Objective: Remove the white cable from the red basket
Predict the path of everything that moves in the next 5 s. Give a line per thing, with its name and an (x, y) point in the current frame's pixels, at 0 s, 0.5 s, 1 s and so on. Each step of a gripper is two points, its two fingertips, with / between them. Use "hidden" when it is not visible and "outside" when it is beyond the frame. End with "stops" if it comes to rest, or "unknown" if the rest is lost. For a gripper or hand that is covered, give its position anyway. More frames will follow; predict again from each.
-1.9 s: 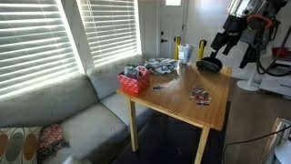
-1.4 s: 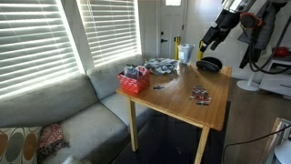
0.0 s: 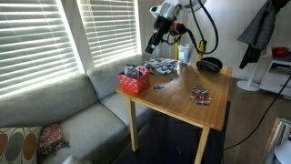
gripper: (147, 52)/(150, 53) (147, 53)/(149, 54) (142, 62)/(144, 63) (134, 65)/(136, 66) (134, 67)/(135, 67) (134, 65)/(134, 65) (133, 64)/(133, 64) (133, 65)/(134, 64) (135, 69)/(137, 68) stops

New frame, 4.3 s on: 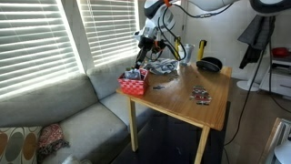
white cable: (139, 73) (140, 72) (140, 70) (141, 66) (142, 64) (144, 61) (148, 58) (153, 55) (162, 59) (172, 62) (177, 64)
red woven basket: (134, 83) (134, 83) (134, 83) (134, 83) (134, 83) (134, 83) (134, 83) (134, 83) (136, 84) (140, 84) (144, 84)
white and purple packet: (133, 77) (133, 75) (132, 72) (134, 66) (138, 69) (139, 70) (139, 70) (140, 70) (143, 70) (147, 72) (149, 72)
gripper: (136, 70)/(138, 70) (137, 69)/(138, 69) (135, 64)/(136, 64) (135, 54)/(136, 54) (139, 44)/(140, 44) (150, 36)/(151, 36) (163, 21)/(163, 21) (181, 24)/(181, 24) (194, 35)/(193, 34) (202, 39)/(201, 39) (208, 40)/(207, 40)

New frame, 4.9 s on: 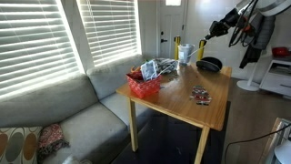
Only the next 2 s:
white cable: (178, 61) (174, 71) stops
gripper: (207, 39)/(206, 39) (209, 43)/(207, 41) (202, 47)/(196, 43) (196, 49)/(189, 47) (195, 49)/(188, 47)

